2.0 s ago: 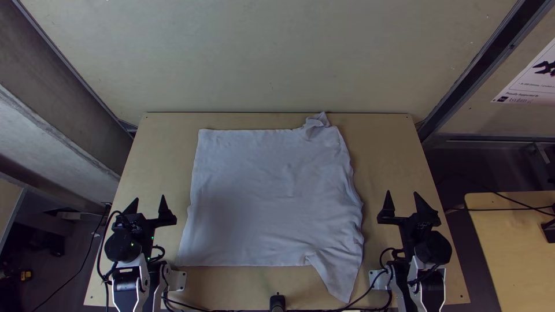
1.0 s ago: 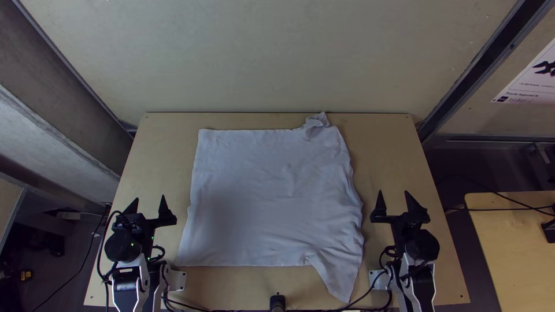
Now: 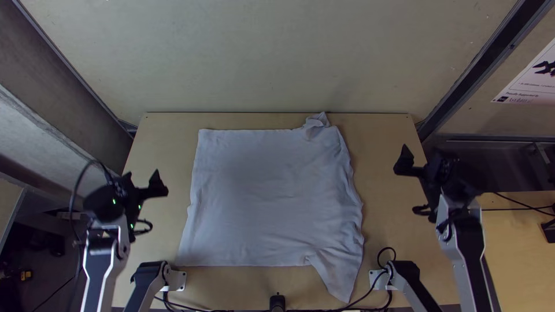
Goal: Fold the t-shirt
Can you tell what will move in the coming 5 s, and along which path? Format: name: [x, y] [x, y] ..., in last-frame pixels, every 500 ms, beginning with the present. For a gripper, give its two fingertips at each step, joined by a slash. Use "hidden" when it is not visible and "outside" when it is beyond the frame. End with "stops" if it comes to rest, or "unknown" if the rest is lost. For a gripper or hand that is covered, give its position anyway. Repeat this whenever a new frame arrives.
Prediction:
robot's left gripper: [132, 172]/[162, 170] [144, 135]/[172, 134] [161, 124]/[186, 122] [176, 131]/[198, 129] [185, 129]/[205, 128] [187, 135]/[208, 134] [190, 134]/[211, 133] [192, 134]/[213, 134] [192, 134]/[213, 134] [191, 136]/[195, 135] [193, 134]/[193, 134]
robot's right gripper: [400, 143]/[432, 146] [383, 117]/[411, 120] [365, 110]/[389, 114] [356, 113]/[378, 117] [349, 115]/[370, 119] [345, 111]/[366, 115] [335, 122]/[355, 125] [326, 126]/[345, 129] [324, 127]/[343, 130] [329, 127]/[349, 131] [333, 131]/[354, 134]

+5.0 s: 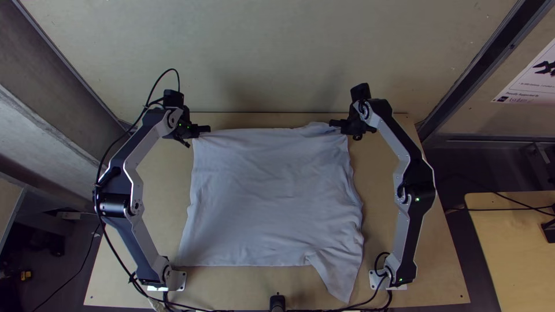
white t-shirt: [274, 200] [274, 210] [275, 213] stops
robot's left gripper: [193, 134]/[193, 134] [187, 153]/[187, 153] [185, 165]/[185, 165] [187, 174]/[187, 174] [176, 179]/[198, 178] [166, 184]/[190, 184] [163, 222]/[186, 229] [166, 241]/[185, 257] [166, 248]/[186, 264] [171, 249]/[189, 265] [177, 246]/[194, 262]
robot's right gripper: [333, 131]/[354, 134] [336, 148]/[358, 150] [340, 162]/[363, 164] [342, 180]/[364, 180] [353, 181]/[375, 183] [368, 177]/[394, 181] [365, 187]/[392, 189] [362, 189]/[389, 190] [360, 190]/[387, 191] [360, 190]/[387, 191] [351, 223]/[377, 220]

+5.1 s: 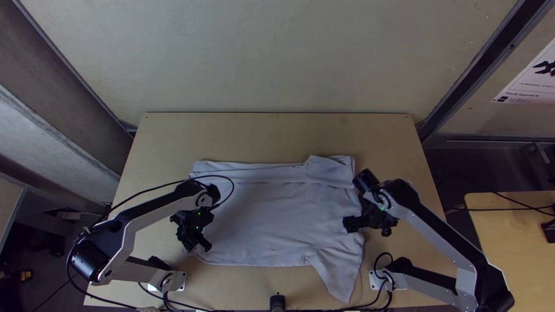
white t-shirt: [276, 216] [277, 216] [277, 216] [277, 215] [277, 210] [277, 198] [276, 190] [276, 188] [275, 185] stops
robot's left gripper: [178, 242]/[196, 258] [177, 238]/[196, 253] [176, 237]/[195, 252] [175, 236]/[195, 250] [177, 224]/[197, 236] [174, 215]/[195, 224] [176, 190]/[198, 196] [176, 181]/[198, 185] [181, 170]/[201, 174] [183, 170]/[203, 174] [174, 165]/[194, 165]
robot's right gripper: [349, 230]/[374, 226] [346, 260]/[371, 254] [344, 270]/[368, 264] [343, 271]/[366, 262] [339, 249]/[362, 242] [351, 229]/[376, 224] [350, 198]/[375, 195] [344, 176]/[367, 174] [340, 163]/[362, 162] [338, 164]/[359, 163] [348, 147]/[371, 147]

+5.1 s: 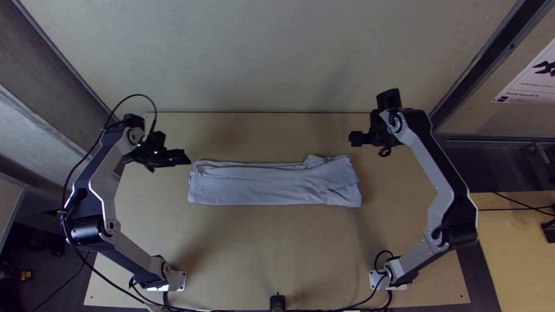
white t-shirt: [275, 183] [275, 183] [275, 183] [276, 183] [283, 183] [281, 183] [250, 181] [201, 179] [194, 178] [211, 178] [223, 179]
robot's left gripper: [171, 165]/[190, 163] [169, 175]/[182, 168] [176, 185]/[188, 178] [199, 181]/[211, 175] [218, 177]/[234, 174] [215, 175]/[233, 174] [176, 175]/[196, 174] [120, 165]/[144, 169] [122, 146]/[146, 159] [161, 147]/[182, 162] [198, 155]/[219, 168]
robot's right gripper: [351, 143]/[376, 143] [362, 132]/[389, 133] [366, 130]/[394, 134] [366, 131]/[394, 134] [364, 133]/[392, 137] [364, 134]/[390, 138] [362, 133]/[389, 137] [358, 133]/[384, 136] [357, 133]/[384, 137] [357, 134]/[383, 138] [356, 138]/[382, 142]

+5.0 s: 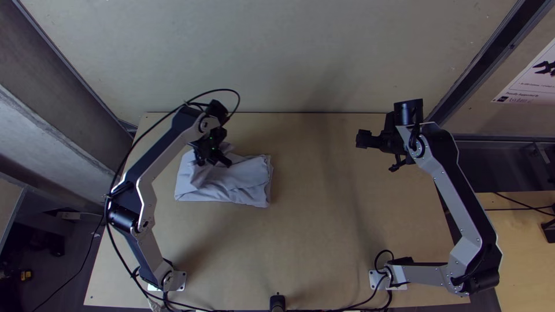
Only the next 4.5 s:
robot's left gripper: [198, 155]/[219, 168] [226, 167]/[246, 178] [272, 172]/[293, 173] [255, 155]/[277, 160] [182, 102]/[210, 109] [107, 115]/[145, 118] [82, 173]/[124, 170] [120, 190]/[152, 185] [134, 196]/[163, 193] unknown
robot's right gripper: [356, 138]/[382, 142] [355, 141]/[381, 145] [355, 142]/[380, 146] [356, 133]/[382, 136] [373, 96]/[403, 97] [434, 118]/[474, 119] [452, 192]/[494, 190] [394, 181]/[424, 180] [380, 190]/[405, 194] unknown

